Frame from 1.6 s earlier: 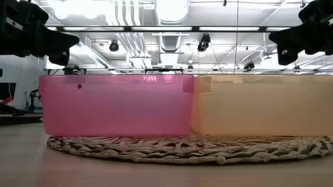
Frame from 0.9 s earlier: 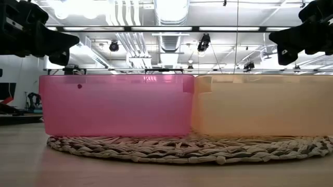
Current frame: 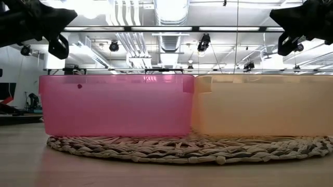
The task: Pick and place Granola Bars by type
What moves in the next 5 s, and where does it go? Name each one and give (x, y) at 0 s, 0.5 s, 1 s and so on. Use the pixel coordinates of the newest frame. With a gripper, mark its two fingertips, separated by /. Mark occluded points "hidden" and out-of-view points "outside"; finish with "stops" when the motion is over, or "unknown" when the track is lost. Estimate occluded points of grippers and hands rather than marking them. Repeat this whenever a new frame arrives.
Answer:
robot's left gripper: (81, 22)/(80, 21) (76, 1)/(76, 1) outside outside outside outside outside outside outside outside outside
robot's right gripper: (270, 14)/(270, 14) (265, 13)/(265, 14) outside outside outside outside outside outside outside outside (233, 4)/(233, 4)

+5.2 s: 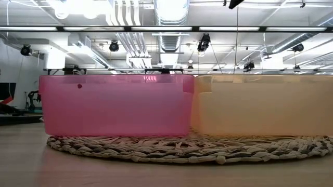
robot's right gripper: (230, 9)/(230, 9) (246, 32)/(246, 32) (246, 49)/(246, 49) (252, 73)/(263, 72) (261, 88)/(280, 85) (243, 99)/(260, 100) (249, 111)/(267, 112) (253, 116)/(270, 118) (254, 121)/(271, 123) (255, 122)/(270, 123) (259, 122)/(267, 122)

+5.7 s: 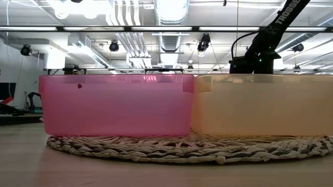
dark silver-wrapped granola bar: hidden hidden hidden (220, 56) (198, 51) (185, 61) hidden hidden hidden hidden hidden
robot's right gripper: (259, 120)/(263, 120) (253, 102)/(256, 103) (238, 71)/(241, 73) (215, 55)/(216, 57) (192, 52)/(194, 54) (181, 66)/(183, 68) (186, 84)/(188, 85) (186, 87)/(188, 89) (186, 88)/(193, 92) (183, 82)/(191, 88) (190, 45)/(191, 47)

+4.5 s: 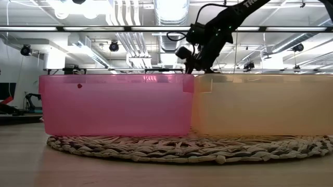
robot's left gripper: outside outside outside outside outside outside (111, 10)/(115, 1) (91, 33)/(101, 29) (88, 50)/(98, 49) (78, 77)/(88, 78) (73, 95)/(84, 96)
robot's right gripper: (183, 82)/(191, 88) (190, 45)/(191, 47) (209, 15)/(209, 15) (226, 7)/(226, 7) (226, 7)/(226, 7) (225, 9)/(225, 9) (225, 9)/(225, 9) (225, 10)/(225, 10) (226, 12)/(226, 12) stops

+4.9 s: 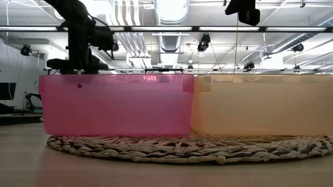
red-wrapped granola bar: hidden hidden hidden hidden hidden hidden hidden (97, 76) (111, 60) (128, 41) (139, 39)
robot's left gripper: (74, 92)/(84, 93) (68, 106)/(79, 107) (68, 117)/(79, 118) (67, 121)/(78, 123) (69, 122)/(74, 123) (71, 120)/(74, 121) (81, 104)/(84, 103) (93, 82)/(96, 80) (119, 54)/(121, 50) (130, 37)/(132, 34) (135, 53)/(137, 51)

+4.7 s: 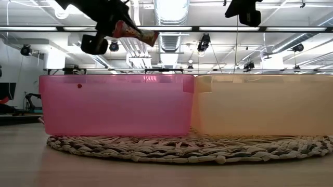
red-wrapped granola bar: (135, 33) (141, 43) (147, 52) hidden hidden hidden hidden hidden hidden hidden hidden
robot's left gripper: (138, 38)/(139, 35) (138, 60)/(139, 58) (144, 57)/(144, 56) (130, 71)/(130, 70) (130, 77)/(130, 77) (131, 86)/(131, 85) (130, 88)/(129, 85) (127, 88)/(126, 86) (135, 66)/(135, 66) (150, 4)/(150, 4) outside
robot's right gripper: (226, 16)/(226, 16) (226, 16)/(226, 16) (226, 16)/(226, 16) (226, 16)/(226, 16) (226, 17)/(226, 17) (226, 17)/(226, 17) (226, 17)/(226, 17) (226, 17)/(226, 17) (226, 17)/(226, 17) (226, 18)/(226, 18) (230, 34)/(230, 34)

